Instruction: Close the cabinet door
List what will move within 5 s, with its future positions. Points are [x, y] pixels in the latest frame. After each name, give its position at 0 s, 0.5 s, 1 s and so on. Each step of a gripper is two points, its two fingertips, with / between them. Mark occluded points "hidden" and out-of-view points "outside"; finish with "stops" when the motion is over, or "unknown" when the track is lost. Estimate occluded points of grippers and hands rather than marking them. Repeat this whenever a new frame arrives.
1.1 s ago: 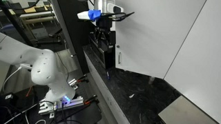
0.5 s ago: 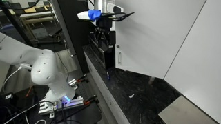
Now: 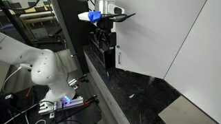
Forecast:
white cabinet door with metal handle: [152, 34] [152, 34] [152, 34] [152, 34] [153, 34] [156, 32] [158, 32] [160, 31] [162, 31] stops
gripper: [111, 54]/[101, 49] [122, 56]/[115, 48] [139, 51]/[133, 43] [140, 48]/[137, 39] [140, 47]/[137, 39] [138, 43]/[134, 36] [140, 38]/[135, 34] [142, 35]/[137, 33] [144, 36]/[139, 34] [141, 44]/[135, 42] [130, 53]/[122, 51]

